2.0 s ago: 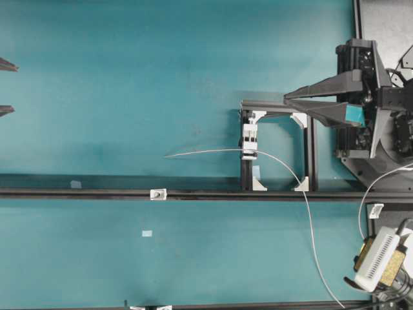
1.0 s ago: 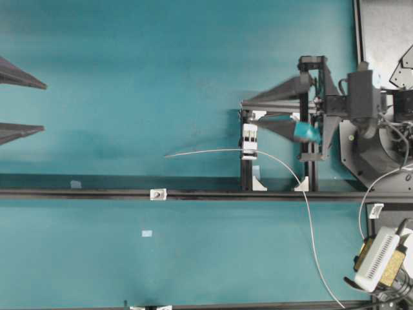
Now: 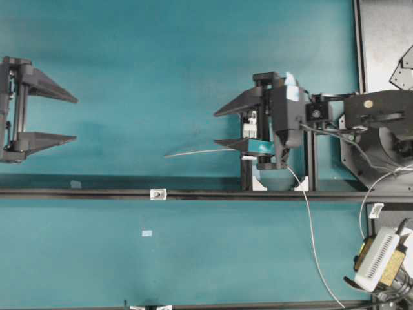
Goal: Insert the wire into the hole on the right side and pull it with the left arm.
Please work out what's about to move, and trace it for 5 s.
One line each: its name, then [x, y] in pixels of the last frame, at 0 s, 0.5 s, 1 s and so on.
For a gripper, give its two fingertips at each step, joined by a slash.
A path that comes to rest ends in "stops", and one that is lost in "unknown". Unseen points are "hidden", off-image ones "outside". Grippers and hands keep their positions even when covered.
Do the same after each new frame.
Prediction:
thin white wire: [294, 175] [294, 175] [294, 175] [294, 175] [294, 175] [294, 174] [294, 175] [280, 182] [282, 183] [286, 185] [287, 193]
robot's left gripper: [77, 101]/[75, 141] [87, 105]/[85, 144] [87, 105]/[86, 144] [88, 106]/[86, 144] [88, 105]/[87, 143] [88, 105]/[87, 143] [88, 105]/[87, 143] [89, 105]/[88, 143] [93, 104]/[91, 143] [100, 115]/[98, 153] [123, 140]/[119, 176]
robot's right gripper: [221, 143]/[221, 112] [206, 155]/[206, 125] [196, 158]/[197, 130] [193, 153]/[195, 125] [193, 151]/[194, 127] [193, 139]/[193, 138] [193, 139]/[193, 138] [197, 127]/[197, 126] [210, 122]/[210, 121] [212, 137]/[212, 136] [220, 165]/[220, 164]

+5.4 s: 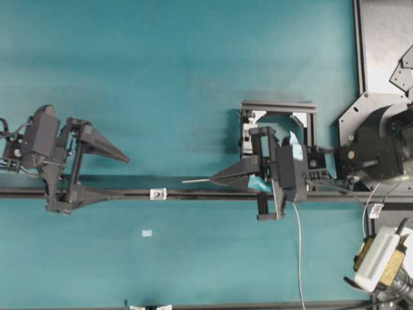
thin white wire: [288, 198] [281, 206] [275, 211] [274, 211] [273, 212] [270, 212] [267, 212] [264, 212] [251, 213] [241, 213] [237, 214]
robot's left gripper: [128, 159]/[121, 195] [144, 177]/[136, 213] [145, 178]/[138, 214] [146, 179]/[138, 214] [148, 180]/[140, 216] [148, 182]/[140, 218] [150, 183]/[142, 219] [150, 183]/[142, 219] [150, 183]/[142, 219] [151, 184]/[143, 219] [153, 185]/[145, 220]
robot's right gripper: [217, 180]/[217, 179] [215, 198]/[215, 196] [209, 194]/[209, 193] [208, 194]/[208, 193] [207, 194]/[207, 193] [204, 195]/[204, 194] [201, 196]/[201, 195] [197, 195]/[197, 194] [190, 193]/[190, 192] [180, 192]/[180, 190] [177, 192]/[177, 191]

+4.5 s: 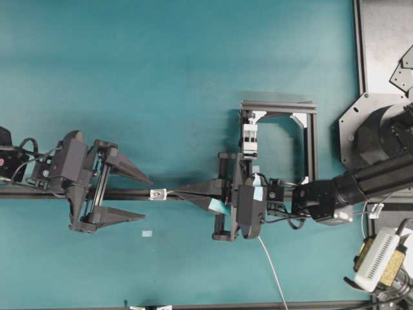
thin white wire: [241, 213] [237, 214] [235, 215] [234, 215] [234, 215] [235, 215] [235, 215] [234, 215] [234, 216] [225, 218] [212, 216]
robot's left gripper: [151, 184]/[143, 219] [153, 185]/[145, 220] [154, 186]/[147, 221] [153, 197]/[150, 210] [151, 197]/[150, 200] [149, 198]/[148, 201] [147, 202]/[147, 202] [146, 202]/[146, 202] [146, 202]/[146, 202] [140, 200]/[140, 200] [115, 193]/[115, 193]
robot's right gripper: [180, 192]/[180, 190] [176, 192]/[177, 191] [174, 193]/[174, 192] [173, 194]/[173, 193] [173, 194]/[173, 193] [173, 194]/[173, 193] [173, 194]/[173, 193] [173, 194]/[174, 193] [172, 206]/[175, 181] [173, 211]/[178, 174] [173, 211]/[178, 174]

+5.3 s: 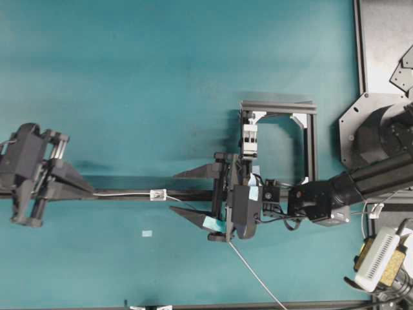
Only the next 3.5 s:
robot's left gripper: [95, 195]/[95, 195] [79, 197]/[79, 197] [78, 193]/[78, 193] [83, 178]/[75, 207] [84, 169]/[72, 211] [82, 156]/[72, 199] [82, 140]/[73, 183] [82, 129]/[75, 173]
robot's right gripper: [174, 211]/[178, 174] [173, 211]/[178, 174] [173, 211]/[178, 174] [173, 211]/[178, 174] [174, 210]/[179, 173] [183, 202]/[188, 164] [186, 188]/[192, 151] [186, 183]/[194, 146]

